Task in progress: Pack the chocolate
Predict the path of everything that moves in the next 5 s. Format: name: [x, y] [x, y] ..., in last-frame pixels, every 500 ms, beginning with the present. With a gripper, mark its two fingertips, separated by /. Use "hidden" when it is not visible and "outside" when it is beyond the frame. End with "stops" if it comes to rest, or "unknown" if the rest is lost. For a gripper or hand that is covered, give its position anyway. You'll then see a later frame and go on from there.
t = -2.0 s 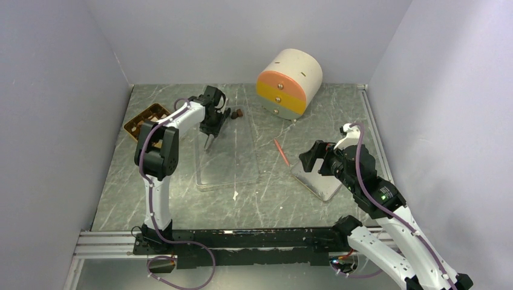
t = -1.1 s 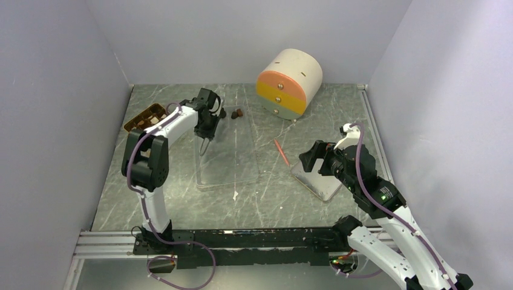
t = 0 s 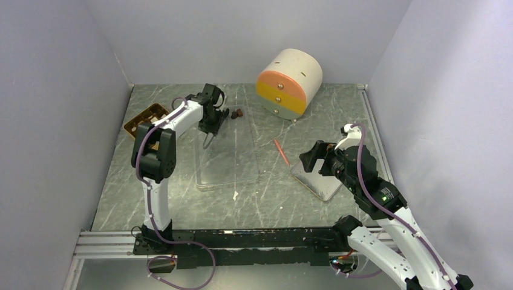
black-tipped metal tongs: [215, 128] [213, 129] [208, 133] [208, 135] [209, 139] [209, 140] [209, 140] [204, 137] [185, 136] [158, 140] [155, 144]
dark oval chocolate: hidden hidden [216, 126] [217, 128] [218, 127] [218, 127] [218, 126] [213, 122] [198, 119] hidden hidden
robot's left gripper: [210, 134]/[216, 135] [210, 136]/[214, 137] [204, 140]/[208, 141] [202, 143]/[207, 144] [203, 144]/[209, 146] [203, 145]/[209, 146] [203, 145]/[208, 146] [201, 144]/[206, 144] [180, 141]/[185, 141] [154, 157]/[160, 156] [154, 157]/[159, 156]

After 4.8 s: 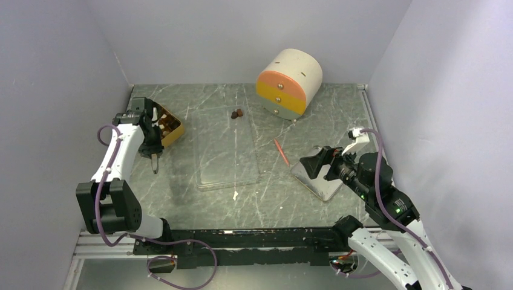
black-tipped metal tongs: [155, 144] [156, 143] [154, 132] [191, 125] [212, 125] [219, 129] stops
robot's left gripper: [153, 157]/[158, 156] [153, 157]/[161, 156] [153, 144]/[159, 143] [183, 126]/[190, 127] [209, 134]/[214, 136] [213, 137]/[219, 139] [216, 135]/[222, 137] stops

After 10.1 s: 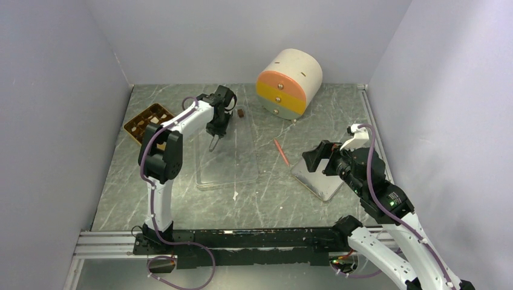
black-tipped metal tongs: [220, 131] [220, 130] [224, 124] [231, 128] [232, 128] [232, 129] [230, 130] stops
robot's left gripper: [216, 136]/[220, 138] [212, 135]/[217, 136] [219, 130]/[224, 132] [225, 135]/[231, 136] [227, 134]/[233, 135] [226, 136]/[231, 137] [226, 136]/[231, 138] [223, 135]/[227, 136] stops

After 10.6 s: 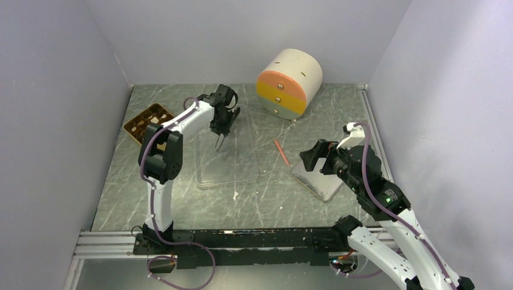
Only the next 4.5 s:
black-tipped metal tongs: [227, 128] [217, 133] [181, 143] [153, 152] [150, 156] [152, 154] [152, 153] [148, 147] [144, 148] [140, 157]
brown chocolate: [234, 112] hidden hidden hidden hidden hidden hidden hidden hidden [146, 133]
robot's left gripper: [222, 135]/[226, 136] [212, 139]/[216, 140] [173, 148]/[178, 148] [148, 162]/[153, 161] [149, 167]/[154, 165] [152, 165]/[158, 163] [150, 164]/[157, 161] [149, 163]/[157, 160] [141, 155]/[148, 152] [143, 173]/[149, 168]

